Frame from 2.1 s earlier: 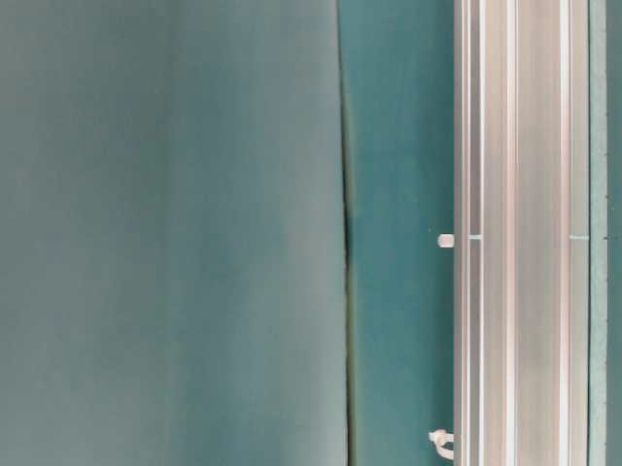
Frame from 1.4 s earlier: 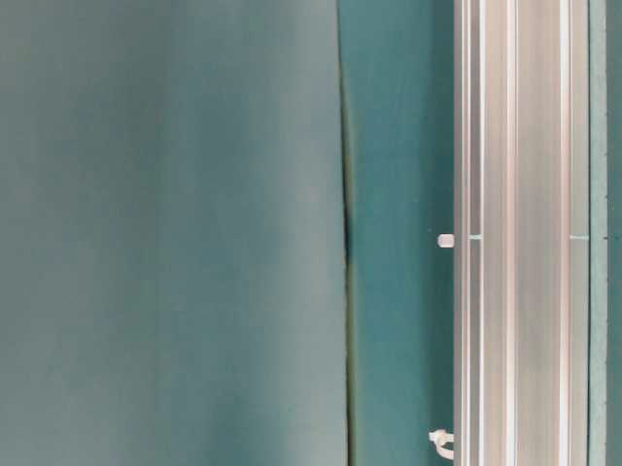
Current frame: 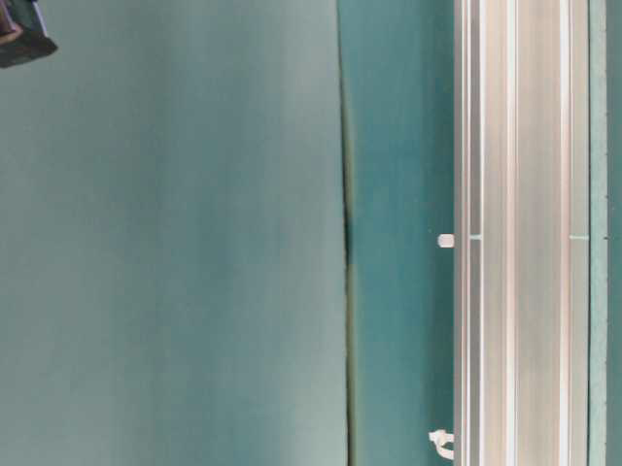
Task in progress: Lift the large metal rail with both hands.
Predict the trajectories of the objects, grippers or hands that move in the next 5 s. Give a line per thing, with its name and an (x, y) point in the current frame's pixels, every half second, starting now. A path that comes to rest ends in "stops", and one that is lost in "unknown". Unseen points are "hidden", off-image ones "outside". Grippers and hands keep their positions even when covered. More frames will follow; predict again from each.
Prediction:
large metal rail: (521, 236) (521, 236) (521, 236) (521, 236) (521, 236) (521, 236) (417, 242) (312, 249) (252, 252) hidden hidden

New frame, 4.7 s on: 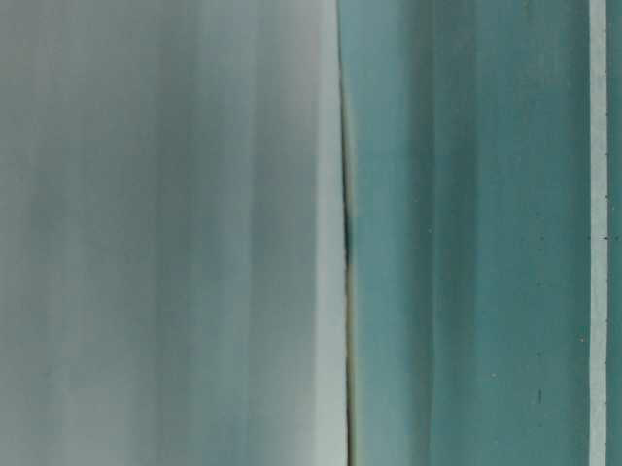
large metal rail: hidden hidden hidden hidden hidden (142, 229) (230, 233) (367, 237) (451, 239) (482, 241) (499, 236)

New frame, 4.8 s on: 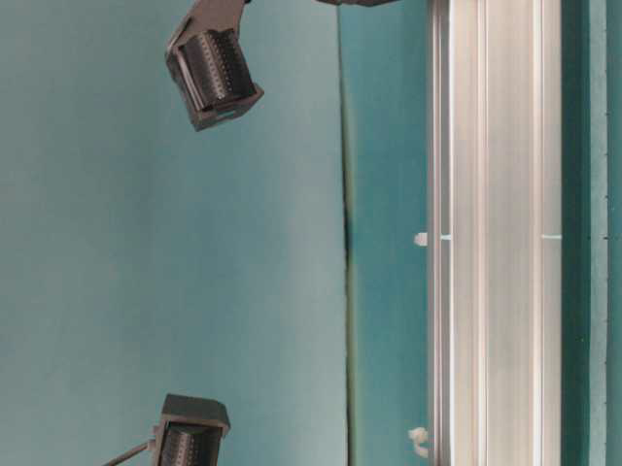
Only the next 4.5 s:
large metal rail: (495, 236) (506, 237) (517, 238) (521, 238) stops

